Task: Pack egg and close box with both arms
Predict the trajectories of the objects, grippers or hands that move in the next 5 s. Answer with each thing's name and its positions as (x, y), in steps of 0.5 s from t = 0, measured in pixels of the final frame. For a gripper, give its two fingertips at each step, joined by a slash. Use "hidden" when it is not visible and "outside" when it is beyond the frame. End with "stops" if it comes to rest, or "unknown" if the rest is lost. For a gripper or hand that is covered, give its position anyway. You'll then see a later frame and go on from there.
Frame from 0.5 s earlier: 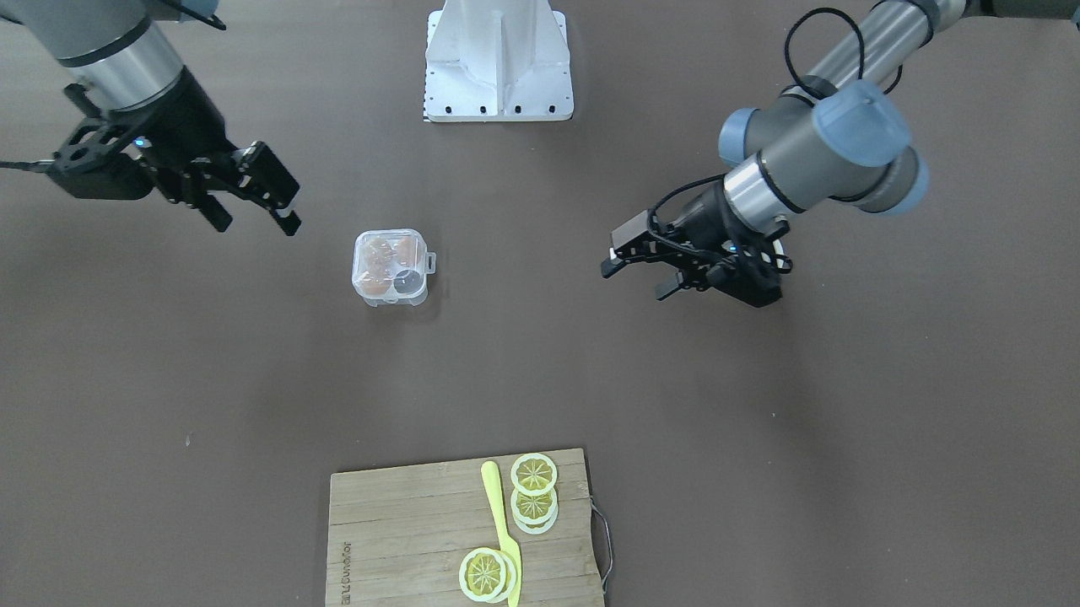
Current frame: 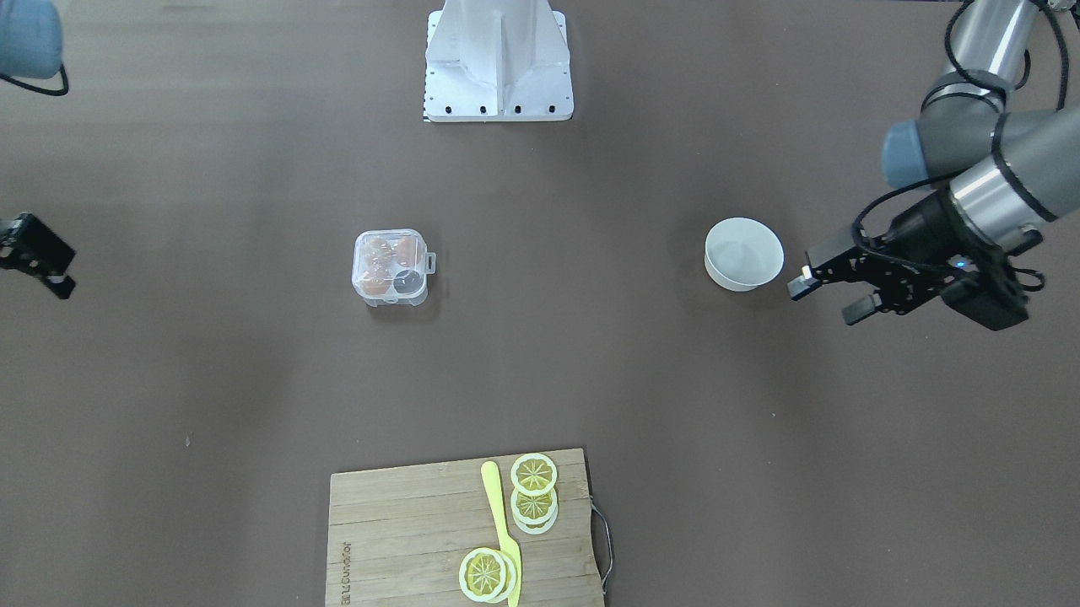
robot's left gripper: (850, 318)/(797, 295) (1056, 337)/(989, 311) outside outside outside outside outside outside outside stops
robot's right gripper: (67, 290)/outside outside outside outside outside outside outside outside outside outside outside

